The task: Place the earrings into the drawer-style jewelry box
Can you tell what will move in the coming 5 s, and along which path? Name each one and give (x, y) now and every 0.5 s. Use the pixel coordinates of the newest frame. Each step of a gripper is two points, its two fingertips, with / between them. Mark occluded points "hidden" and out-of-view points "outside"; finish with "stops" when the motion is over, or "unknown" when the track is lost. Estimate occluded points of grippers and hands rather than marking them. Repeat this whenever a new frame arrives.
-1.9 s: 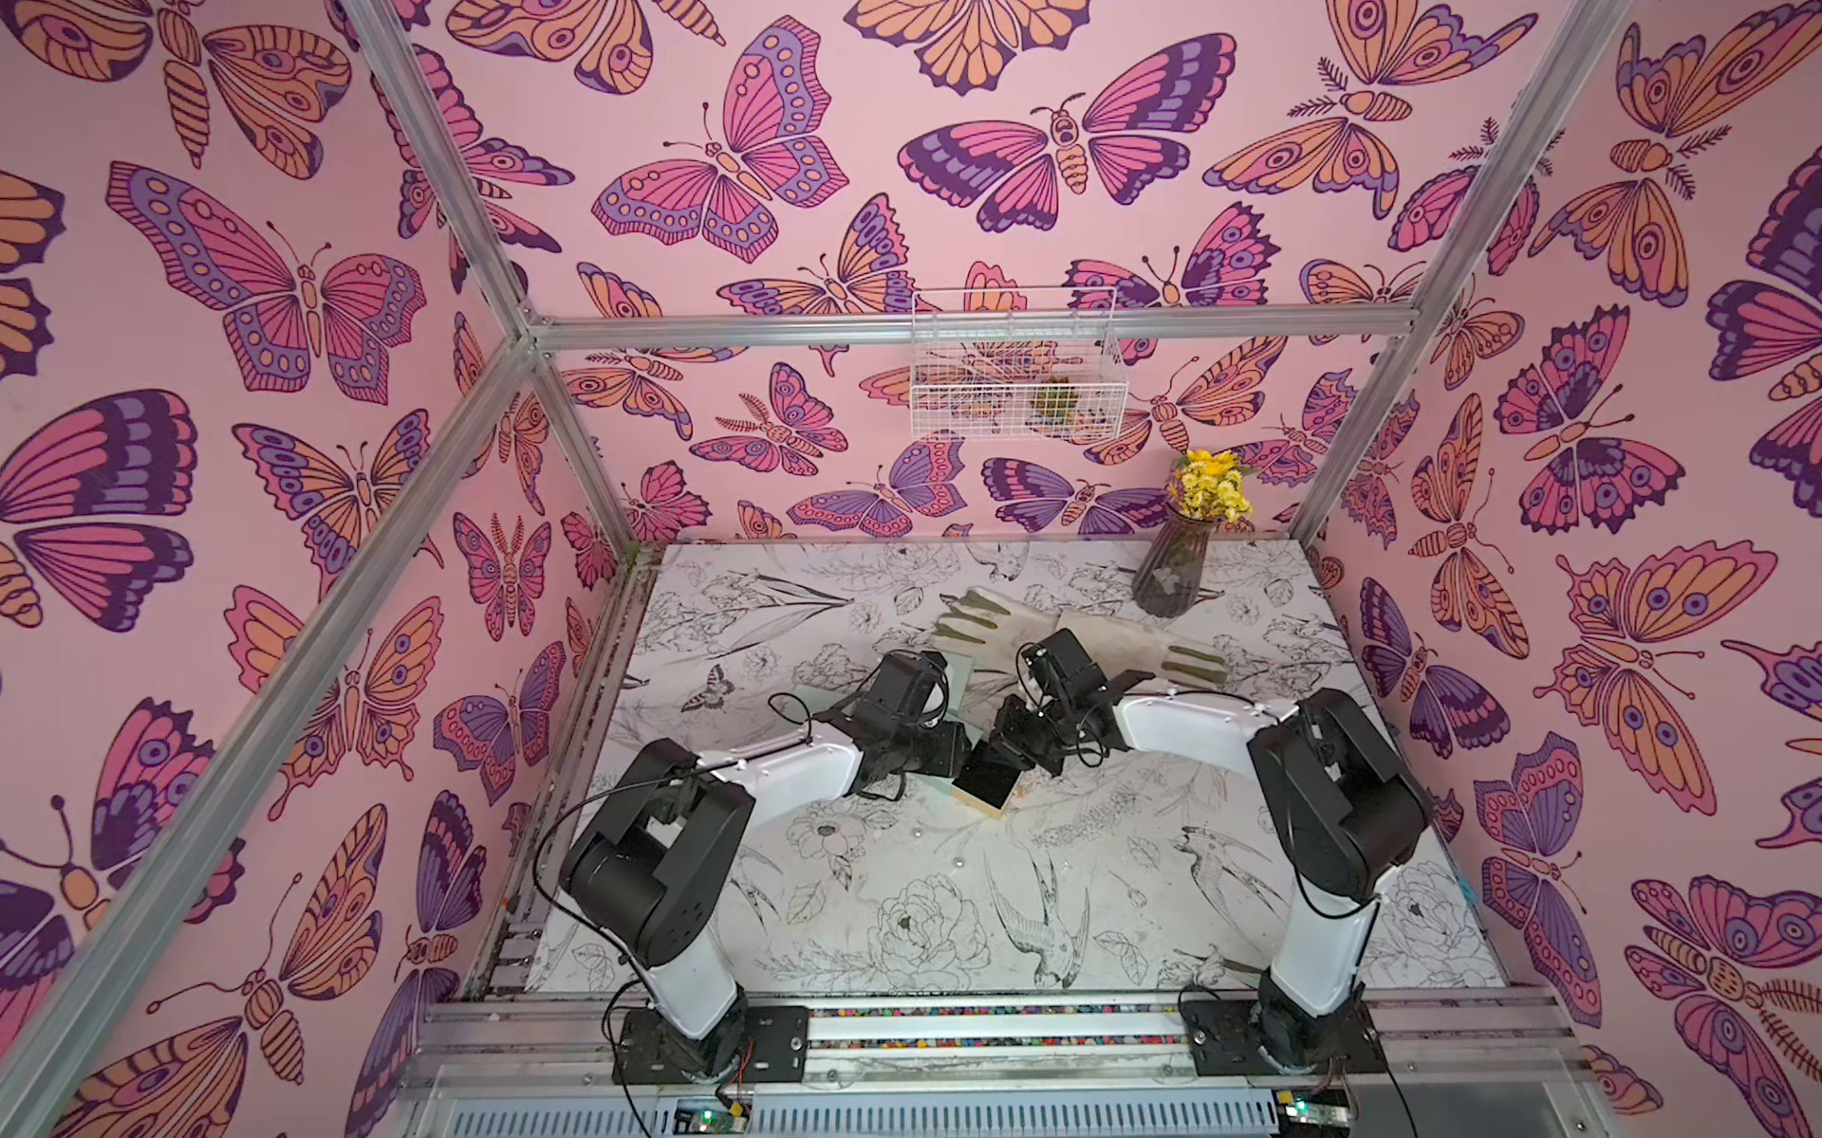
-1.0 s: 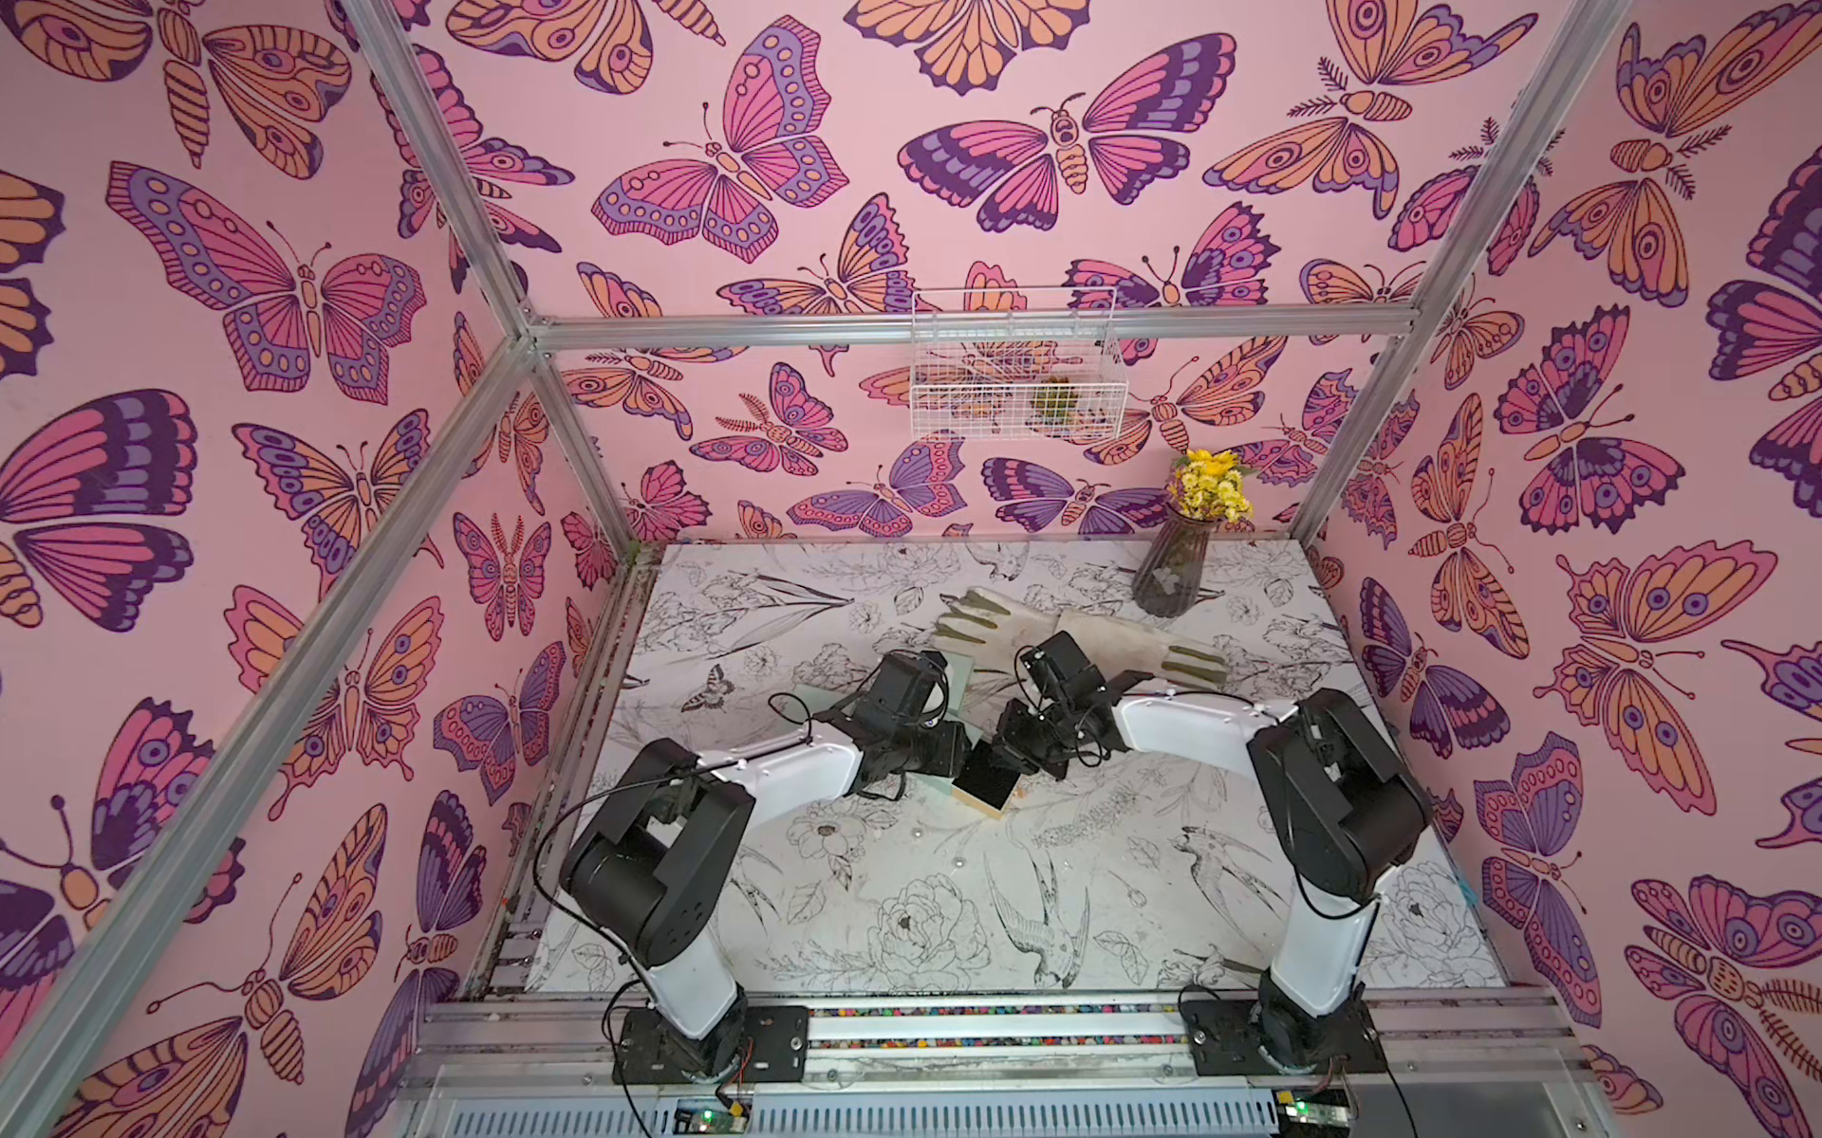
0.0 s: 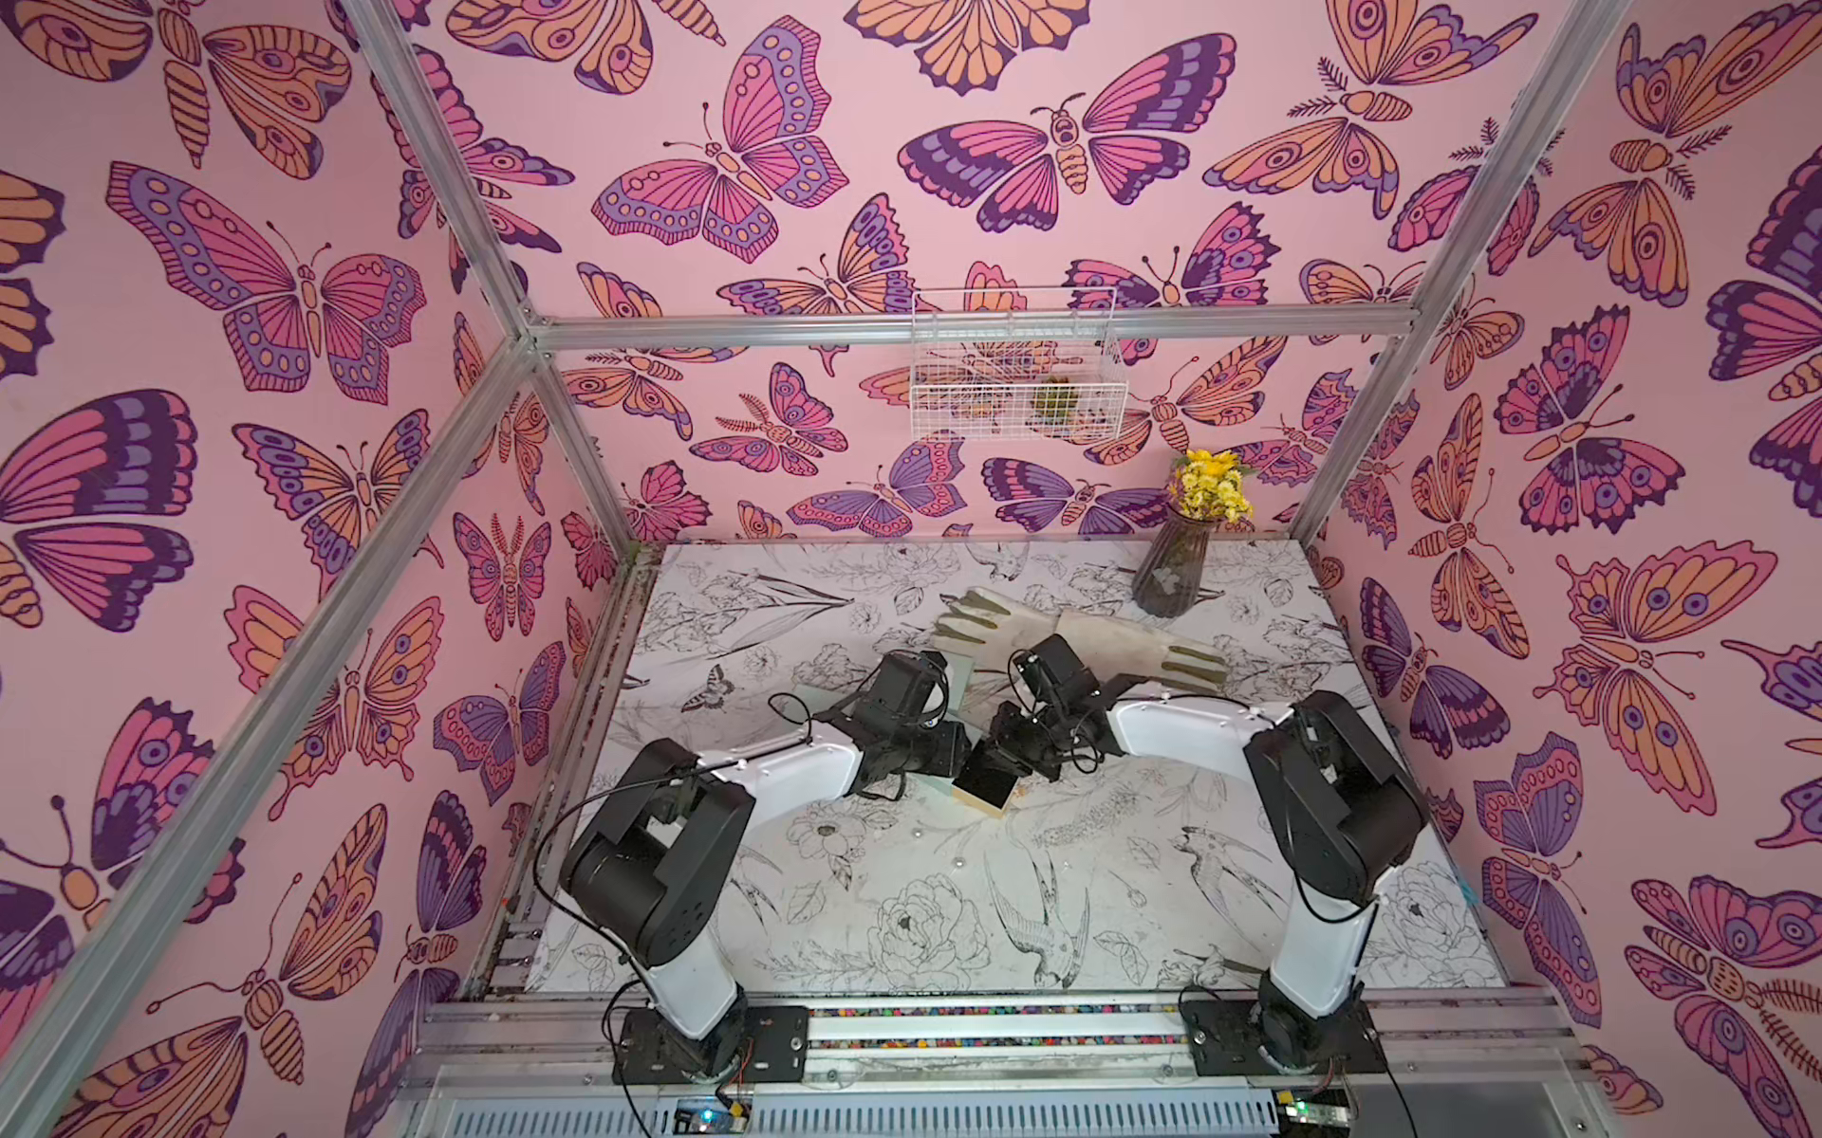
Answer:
robot's right gripper: (983, 761)/(983, 761) (987, 764)/(987, 764) (980, 752)/(980, 752) (986, 751)/(986, 751) (990, 726)/(1001, 728) (982, 745)/(989, 745) stops

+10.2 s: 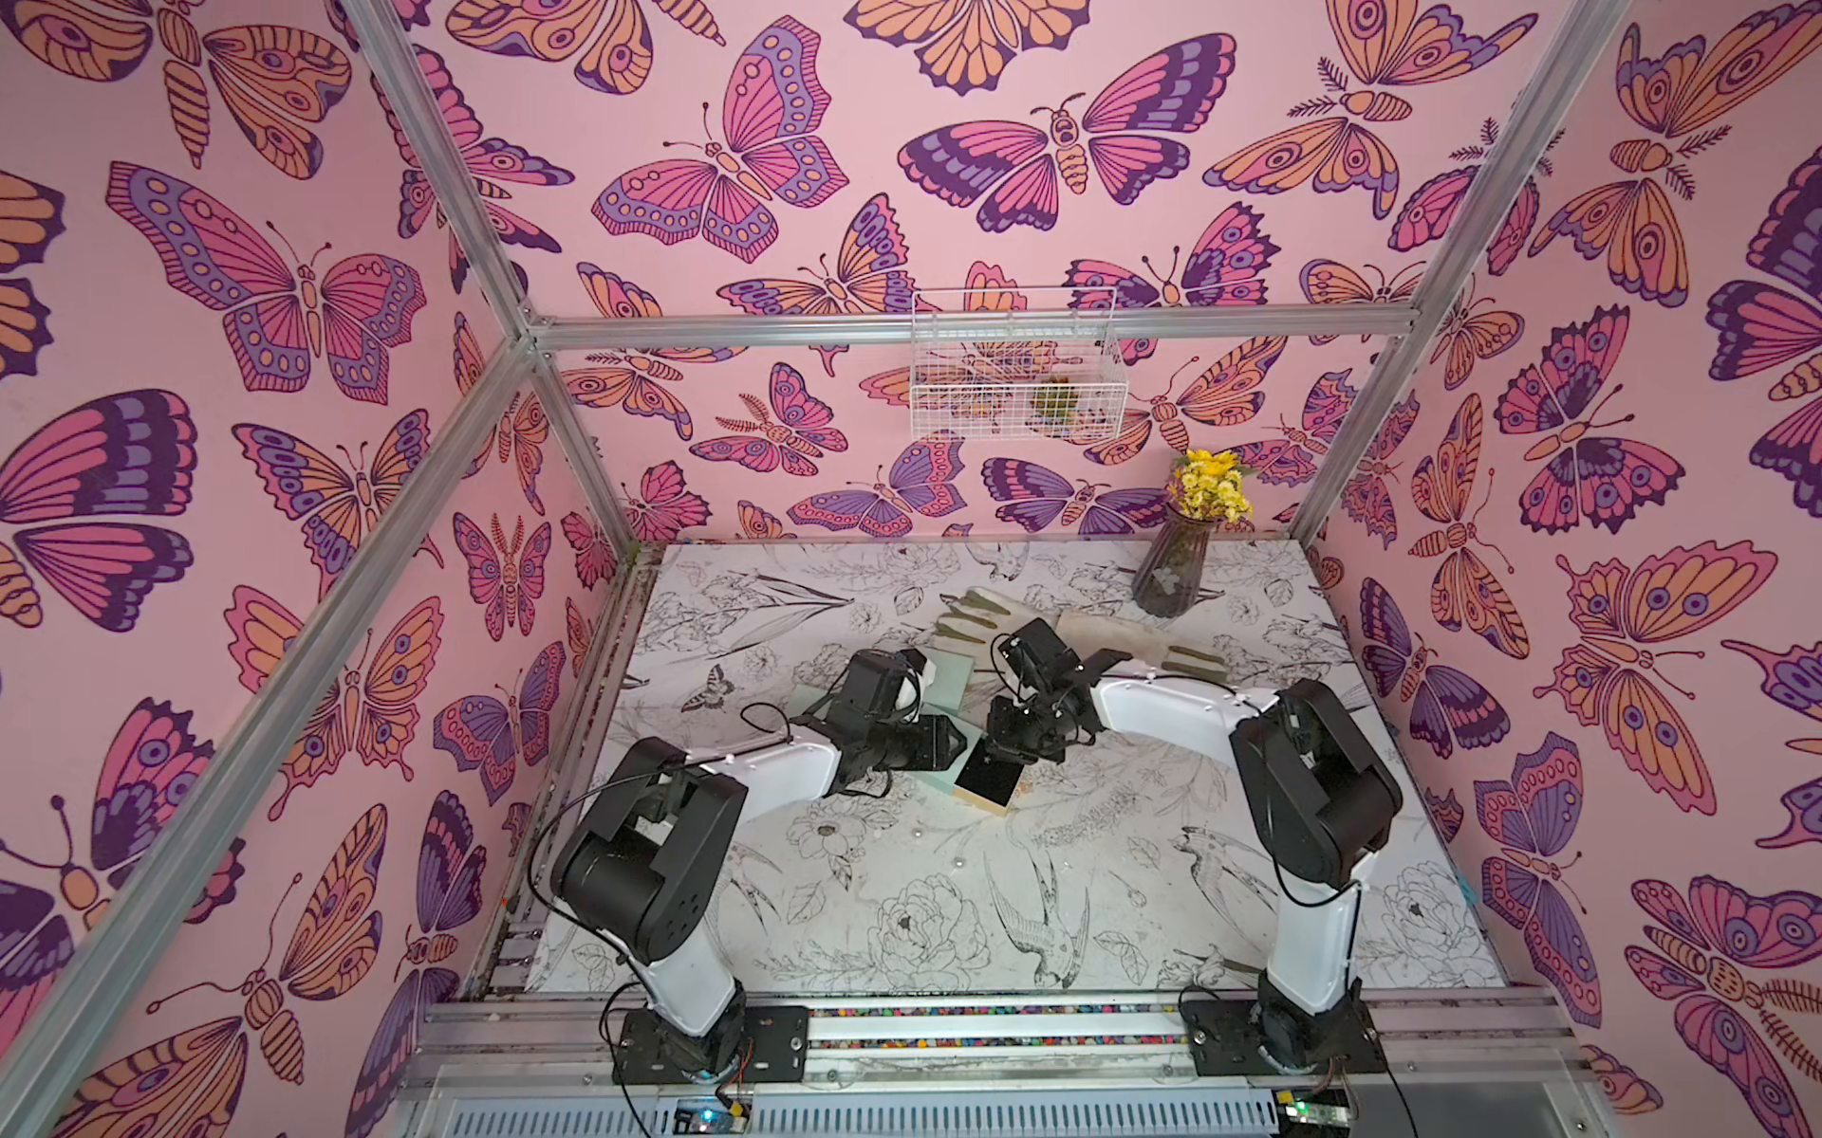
robot's left gripper: (940, 745)/(966, 744) (936, 746)/(966, 747) (983, 801)/(1021, 815) (994, 826)/(1032, 841) (976, 811)/(1014, 824) (965, 805)/(1003, 816) (960, 801)/(999, 812) (958, 799)/(997, 809) (938, 804)/(978, 813) (936, 803)/(976, 811) (960, 819)/(998, 832)
robot's right gripper: (991, 754)/(991, 754) (1010, 740)/(1011, 740) (1073, 838)/(1082, 838) (1067, 861)/(1082, 861) (1057, 870)/(1076, 869) (1048, 868)/(1066, 867) (1029, 858)/(1045, 856) (1026, 859)/(1046, 854) (1037, 857)/(1057, 850) (1057, 869)/(1078, 862) (1065, 859)/(1075, 858)

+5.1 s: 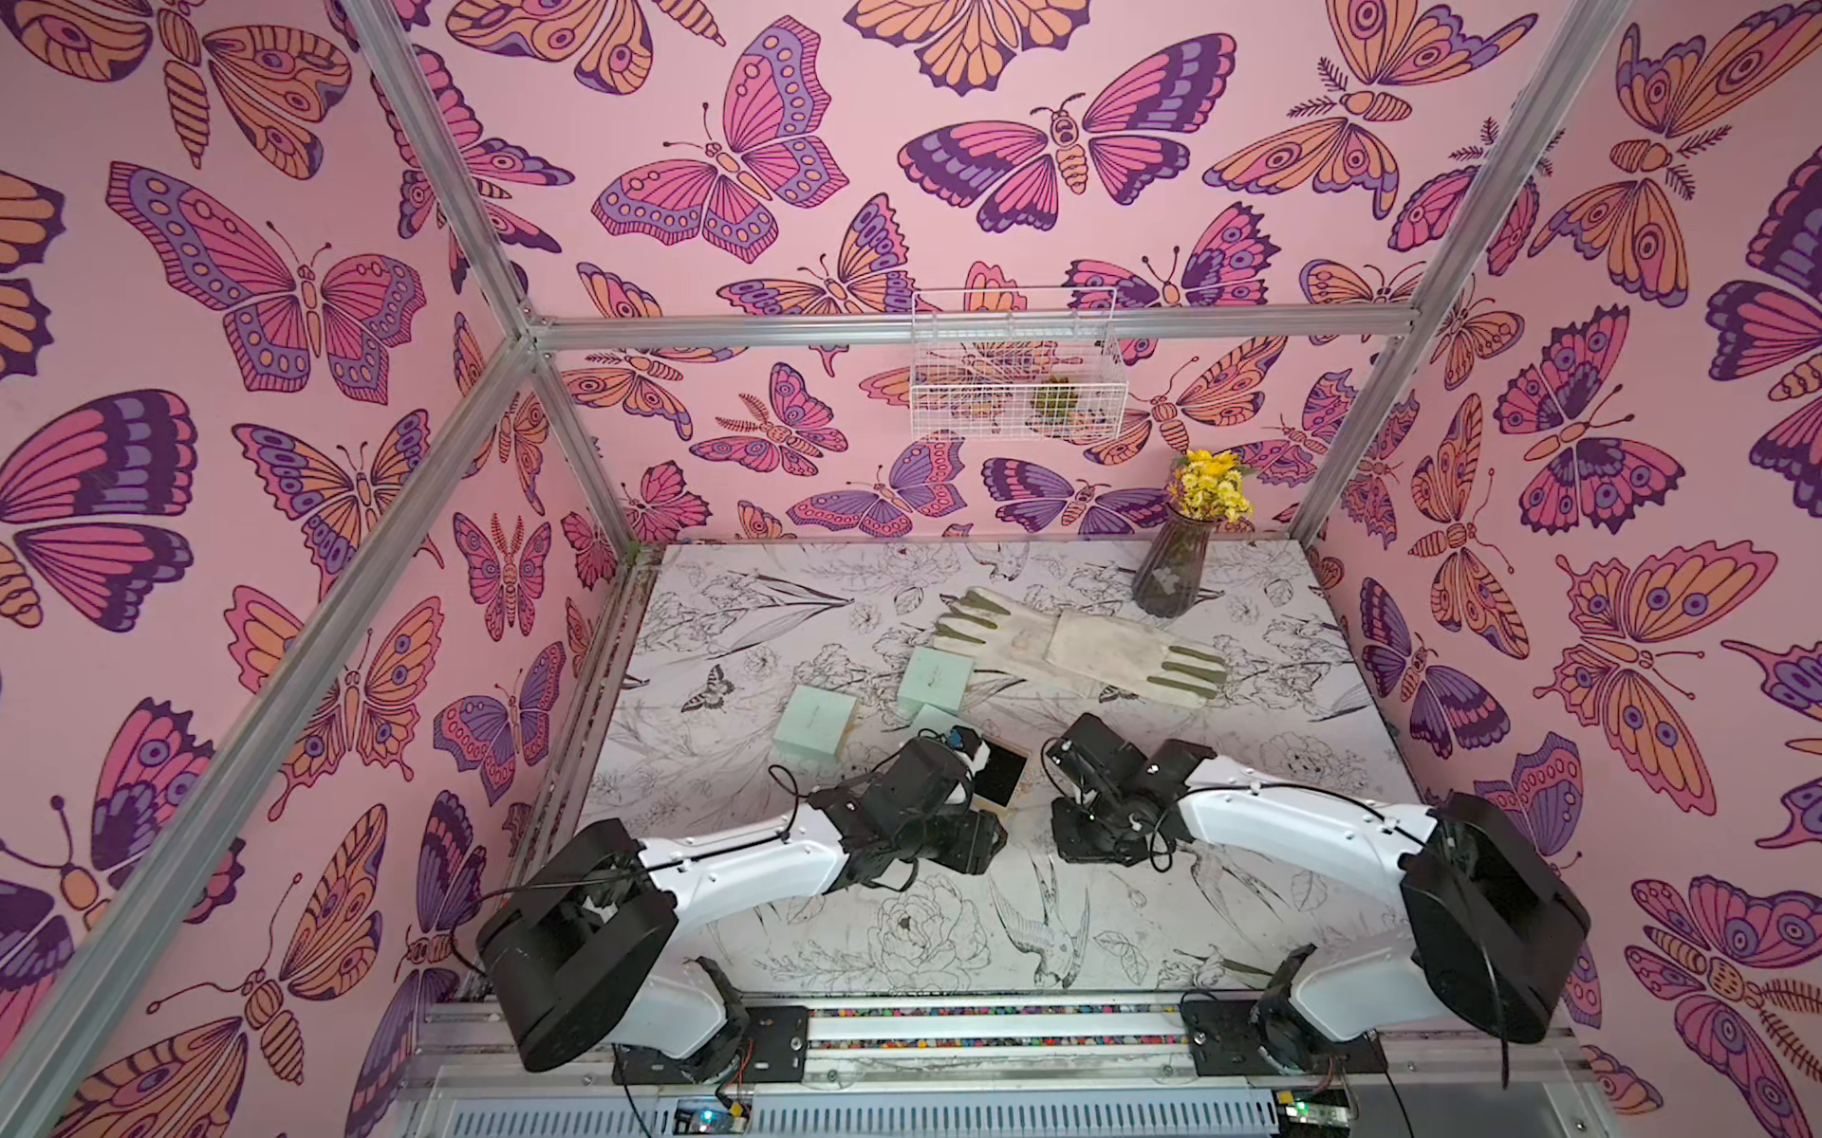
robot's left gripper: (966, 824)/(1005, 838) (979, 837)/(1017, 853) (980, 835)/(1016, 850) (978, 833)/(1015, 848) (978, 828)/(1015, 843) (975, 809)/(1013, 819) (970, 805)/(1010, 811) (957, 792)/(998, 793) (953, 773)/(995, 771) (940, 771)/(983, 765) (945, 731)/(989, 712)
robot's right gripper: (1060, 850)/(1073, 850) (1044, 855)/(1059, 856) (1030, 849)/(1045, 851) (1032, 845)/(1039, 846) (1037, 846)/(1037, 846) (1033, 845)/(1033, 845) (1032, 858)/(1032, 858) (1032, 860)/(1042, 858) (1034, 862)/(1038, 860) (1032, 863)/(1032, 863) (1042, 816)/(1042, 816)

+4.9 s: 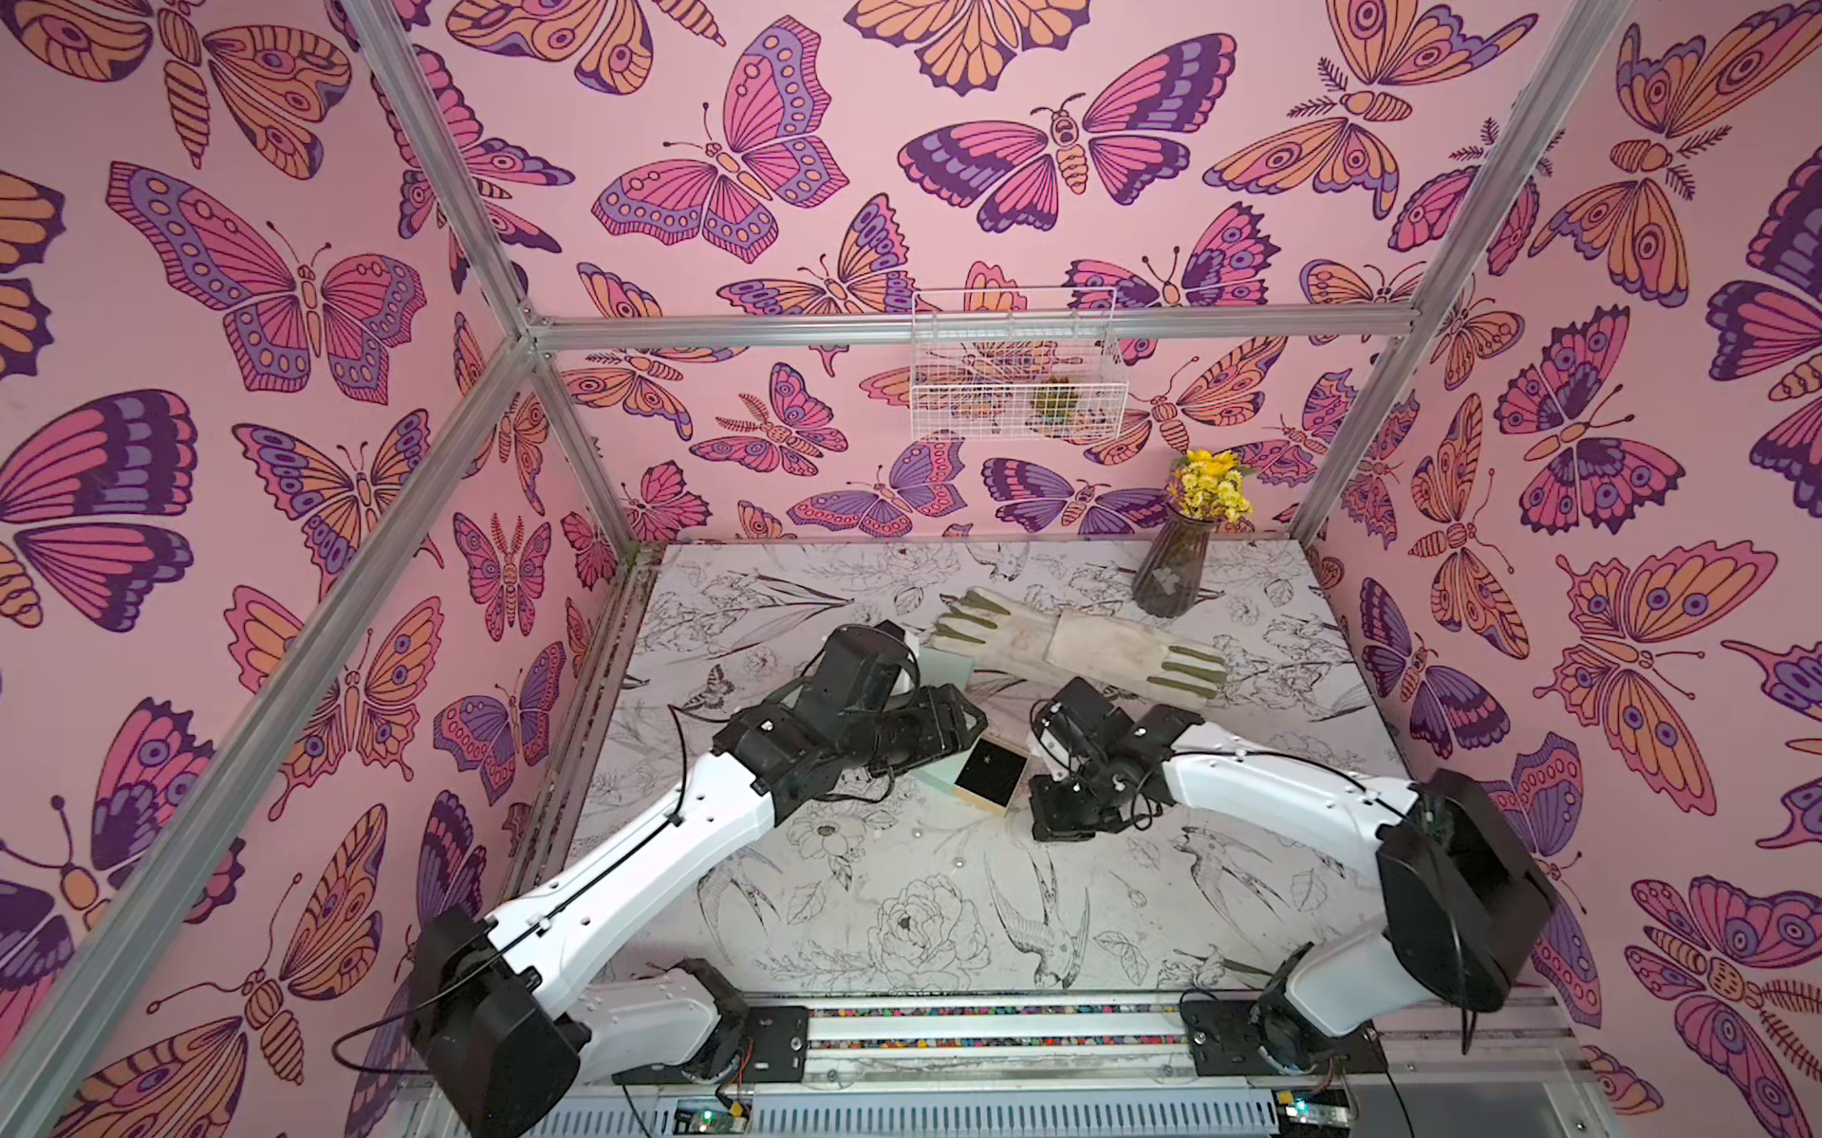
robot's left gripper: (942, 738)/(986, 721) (946, 708)/(987, 685) (920, 693)/(960, 668) (912, 688)/(950, 663) (909, 702)/(948, 679) (919, 726)/(950, 711) (938, 748)/(953, 743) stops
robot's right gripper: (1034, 835)/(1034, 835) (1020, 779)/(1020, 779) (988, 769)/(988, 769) stops

